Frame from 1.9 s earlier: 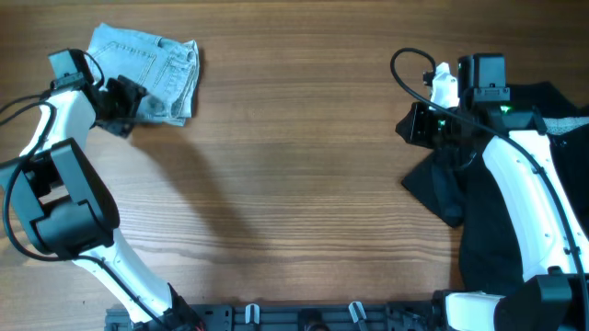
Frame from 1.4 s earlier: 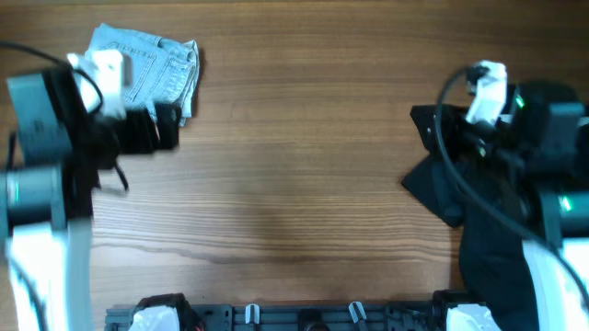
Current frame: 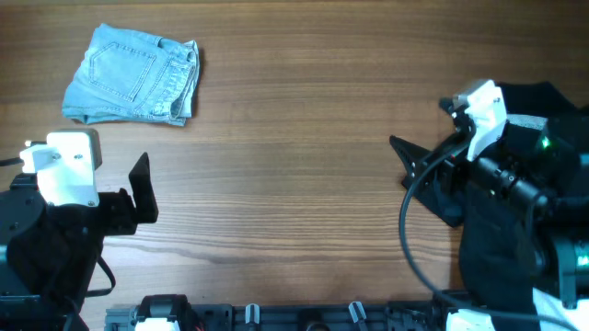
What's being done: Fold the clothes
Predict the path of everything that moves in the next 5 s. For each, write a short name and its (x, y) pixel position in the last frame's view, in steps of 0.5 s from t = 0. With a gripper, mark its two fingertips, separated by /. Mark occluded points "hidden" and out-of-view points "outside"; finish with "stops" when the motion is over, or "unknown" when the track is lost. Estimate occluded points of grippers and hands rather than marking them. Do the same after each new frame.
robot's left gripper: (75, 157)/(151, 157) (75, 157)/(151, 157) (75, 157)/(151, 157) (75, 157)/(151, 157) (63, 159)/(140, 156) (68, 155)/(143, 150) (116, 174)/(174, 167) (140, 177)/(191, 173) stops
robot's right gripper: (382, 155)/(432, 117) (380, 200)/(431, 169) (373, 198)/(418, 171) stops

